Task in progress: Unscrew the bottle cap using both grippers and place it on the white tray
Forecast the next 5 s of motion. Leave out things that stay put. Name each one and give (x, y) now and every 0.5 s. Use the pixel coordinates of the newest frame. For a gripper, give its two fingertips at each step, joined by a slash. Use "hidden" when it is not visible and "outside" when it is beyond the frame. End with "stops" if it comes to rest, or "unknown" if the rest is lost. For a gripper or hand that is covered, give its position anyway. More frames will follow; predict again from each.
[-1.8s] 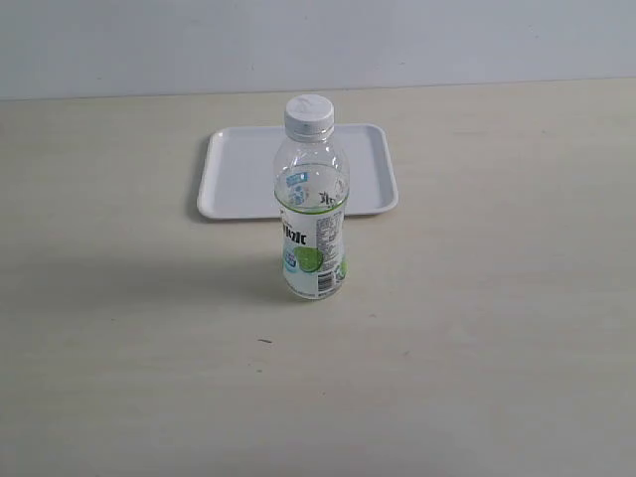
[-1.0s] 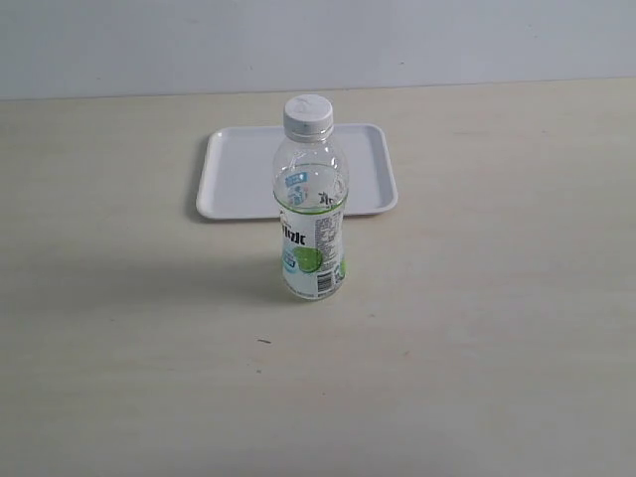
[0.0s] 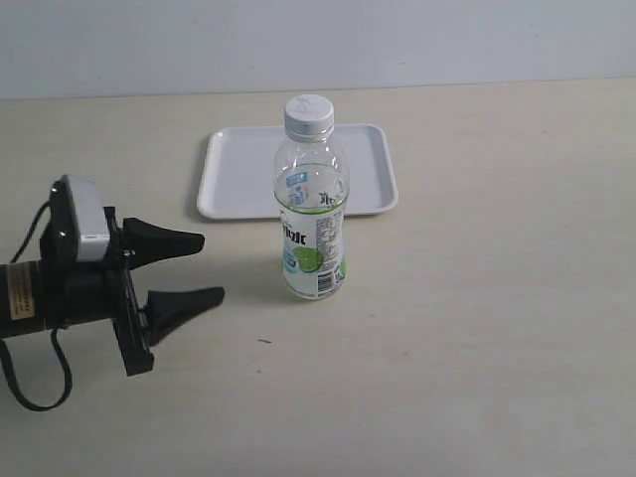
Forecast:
white bottle cap: (309, 113) (309, 113) (311, 113) (320, 115) (338, 115) (346, 115) stops
robot's left gripper: (201, 243)/(222, 293) (262, 220)/(297, 278) (316, 210)/(353, 271) (334, 215)/(359, 253) (321, 214)/(345, 253) (320, 218)/(343, 257) stops
robot's right gripper: outside outside outside outside outside outside outside (378, 76)/(389, 75) (321, 137)/(380, 115) (318, 124)/(373, 104) (319, 130)/(372, 109)

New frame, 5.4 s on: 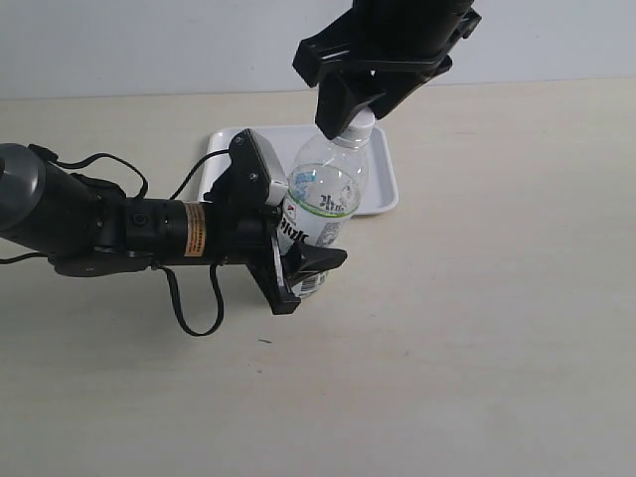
robot's right gripper: (323, 132)/(370, 113) (329, 134)/(367, 116) (337, 143)/(360, 113) (350, 150)/(348, 109) (363, 151)/(336, 108) (371, 143)/(326, 110) (371, 143)/(326, 110) (366, 146)/(313, 84) (322, 136)/(355, 86) (304, 124)/(368, 104) (311, 128)/(374, 106)

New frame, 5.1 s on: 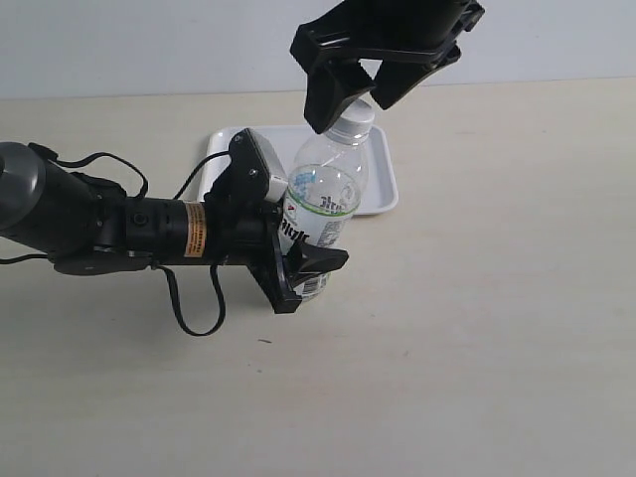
clear plastic bottle with lime label: (323, 204) (323, 204) (323, 204) (322, 203) (320, 202) (320, 202) (323, 203) (321, 196) (304, 190) (295, 186) (290, 184)
white bottle cap: (350, 115) (350, 115) (349, 115) (346, 114) (344, 111) (345, 110) (346, 79) hidden hidden hidden hidden
robot's left gripper: (322, 220)/(345, 260) (322, 220)/(345, 260) (322, 220)/(344, 260) (322, 221)/(344, 261) (321, 221)/(345, 260) (324, 219)/(347, 258) (323, 218)/(346, 257) (325, 212)/(349, 250) (315, 204)/(343, 242) (305, 199)/(335, 235) (304, 199)/(335, 234)
robot's right gripper: (312, 125)/(375, 103) (314, 121)/(371, 101) (318, 132)/(368, 114) (333, 138)/(356, 108) (347, 141)/(340, 99) (361, 138)/(323, 99) (366, 100)/(320, 60) outside outside outside (354, 91)/(378, 77)

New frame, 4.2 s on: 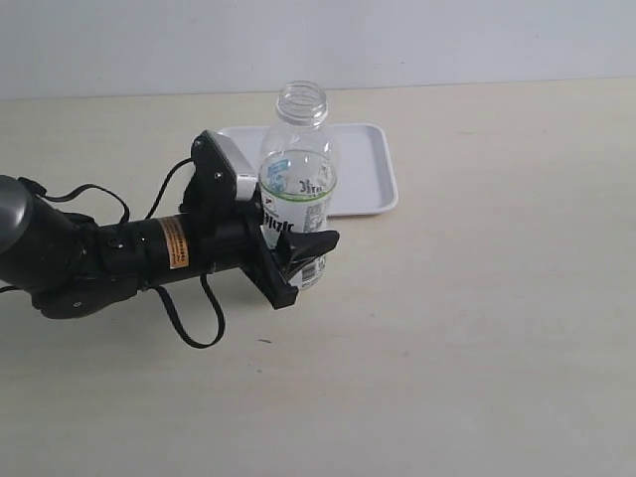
clear plastic bottle with lime label: (297, 188) (293, 185) (289, 183) (286, 182) (288, 185) (289, 190) (289, 197) (289, 204) (286, 208) (279, 208) (281, 207)
robot's left gripper: (308, 201)/(338, 237) (304, 199)/(335, 234) (301, 194)/(331, 229) (303, 193)/(333, 229) (308, 198)/(335, 236) (308, 199)/(336, 237) (308, 201)/(335, 239) (305, 221)/(332, 258) (297, 215)/(326, 246) (292, 211)/(330, 251) (265, 215)/(309, 261)
robot's right gripper: outside (363, 31)/(389, 13) (349, 124)/(374, 113) (341, 152)/(365, 144) (339, 158)/(363, 148) (332, 160)/(356, 148) (330, 164)/(360, 147) (353, 85)/(384, 69) (402, 100)/(438, 83) (417, 78)/(457, 56) (411, 72)/(451, 50)

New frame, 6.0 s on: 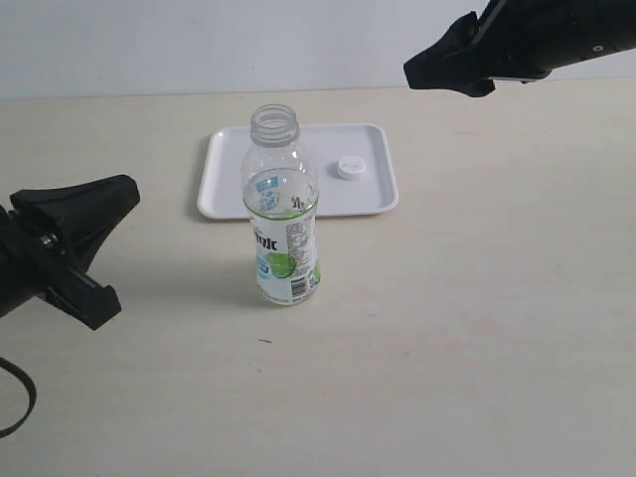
robot's left gripper: (140, 183)/(140, 184) (133, 176)/(134, 176) outside outside outside outside stops
robot's right gripper: (406, 78)/(444, 58) (406, 78)/(445, 57) (406, 78)/(445, 57) (406, 78)/(444, 58) (406, 78)/(444, 58) (406, 78)/(444, 58) (406, 78)/(444, 58) (449, 35)/(496, 16) outside outside outside

